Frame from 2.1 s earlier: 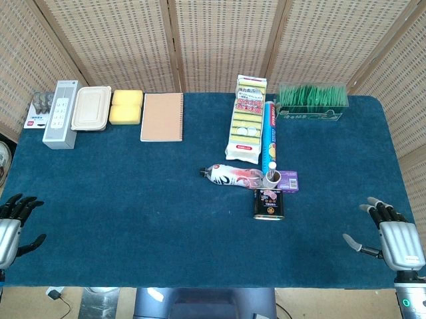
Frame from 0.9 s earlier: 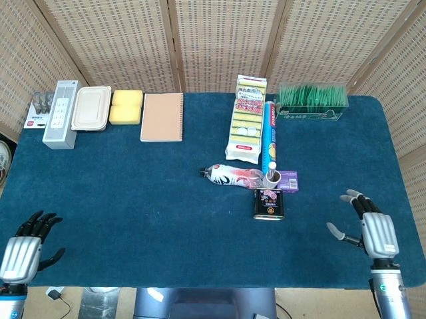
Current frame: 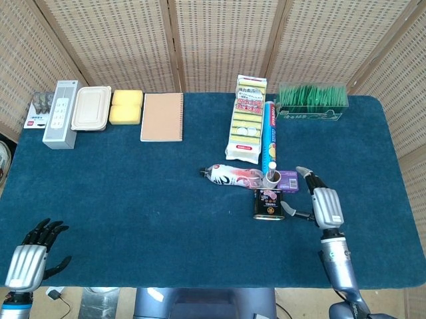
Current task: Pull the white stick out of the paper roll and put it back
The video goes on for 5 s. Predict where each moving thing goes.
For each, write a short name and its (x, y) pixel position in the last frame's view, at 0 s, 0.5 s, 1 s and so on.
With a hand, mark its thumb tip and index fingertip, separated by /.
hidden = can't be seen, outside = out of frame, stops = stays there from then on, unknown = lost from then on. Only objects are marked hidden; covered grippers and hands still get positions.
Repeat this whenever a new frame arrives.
right robot hand: (282, 202)/(297, 168) (269, 195)/(283, 160) (264, 189)/(274, 155) (265, 182)/(273, 153) (269, 179)/(274, 155) (268, 180)/(273, 160) (269, 179)/(274, 162) stops

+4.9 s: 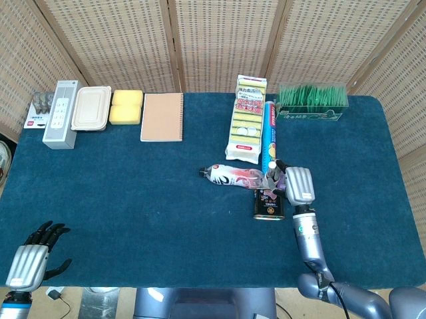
clear stick with white cap: (270, 173) (271, 171) (275, 167) (280, 164) (287, 162) (292, 163) (291, 169) (294, 171) (296, 170) (299, 170) (306, 165)
left robot hand: (71, 260)/(70, 229) (71, 260)/(70, 229) (69, 260)/(68, 229) (68, 260)/(67, 230) (67, 260)/(66, 230) (67, 261)/(65, 230) (67, 261)/(65, 230) (66, 261)/(64, 231) stops
right robot hand: (269, 179)/(274, 164) (270, 177)/(274, 162) (273, 174)/(278, 159) (279, 171)/(283, 156) (284, 170)/(287, 156) (288, 170)/(289, 156) (288, 175)/(288, 161) (292, 175)/(291, 163) (294, 175)/(294, 163) (297, 174)/(297, 161) (304, 170)/(304, 157)

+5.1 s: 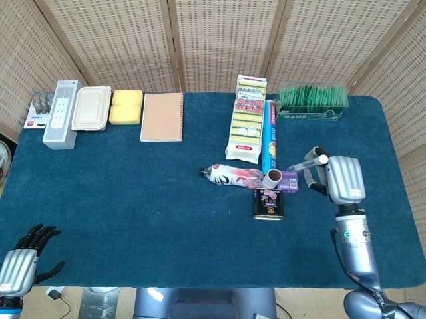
clear stick with white cap: (308, 164) (320, 167) (324, 172) (326, 172) (316, 180) (308, 179) (289, 172) (283, 165) (283, 161) stops
right robot hand: (306, 169)/(306, 156) (319, 173)/(318, 159) (323, 176)/(322, 164) (324, 177)/(324, 165) (314, 184)/(313, 173) (307, 183)/(306, 170) (288, 178)/(286, 165) (286, 171)/(281, 158) (294, 165)/(282, 152) stops

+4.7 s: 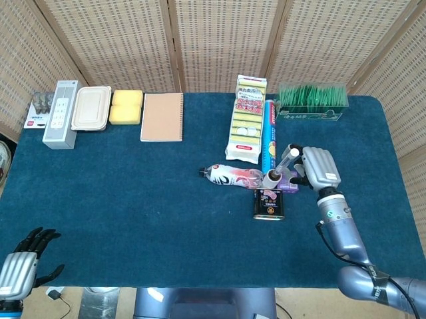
clear stick with white cap: (286, 162) (286, 163) (284, 164) (283, 165) (282, 165) (280, 165) (278, 167) (278, 169) (276, 173) (271, 177) (271, 178)
right robot hand: (296, 165)/(284, 154) (295, 166)/(284, 156) (294, 167)/(282, 156) (292, 169)/(281, 158) (290, 170)/(280, 159) (278, 172)/(277, 159) (276, 172)/(276, 160) (276, 173)/(277, 162) (274, 180)/(276, 165) (270, 179)/(274, 163) (278, 182)/(282, 162)

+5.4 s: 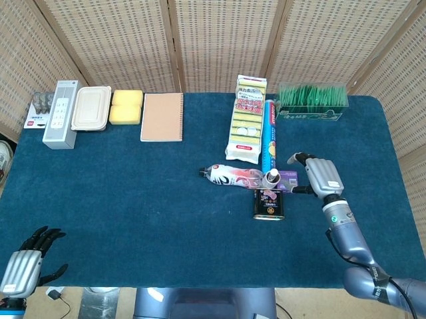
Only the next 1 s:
right robot hand: (285, 183)/(288, 161) (298, 188)/(304, 167) (331, 212)/(338, 189)

